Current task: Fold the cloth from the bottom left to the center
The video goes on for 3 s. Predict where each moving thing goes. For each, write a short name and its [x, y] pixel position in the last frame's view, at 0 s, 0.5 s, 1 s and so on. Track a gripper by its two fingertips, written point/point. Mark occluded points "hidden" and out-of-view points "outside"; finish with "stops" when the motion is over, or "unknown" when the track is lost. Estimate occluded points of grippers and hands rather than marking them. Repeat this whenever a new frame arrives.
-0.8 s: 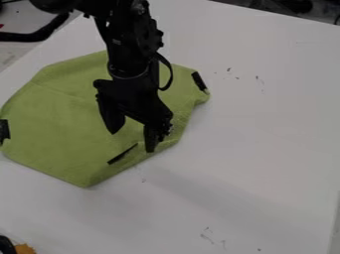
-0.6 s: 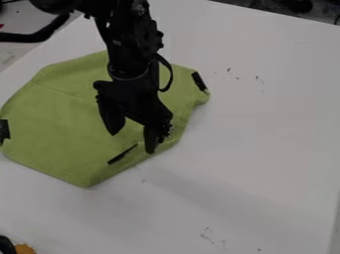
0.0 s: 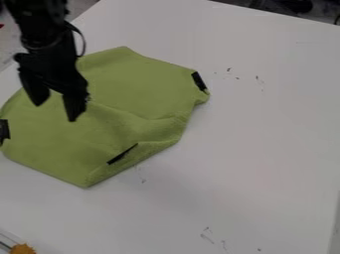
green cloth: [100, 113] [100, 113] [100, 113] [101, 114] [102, 119] [103, 123] [104, 128]
black robot gripper: [38, 106]/[72, 121] [0, 110]/[23, 125] [0, 141]/[0, 155] [5, 146]/[5, 153] [29, 143]/[31, 148] [53, 139]/[58, 143] [78, 136]/[84, 138]

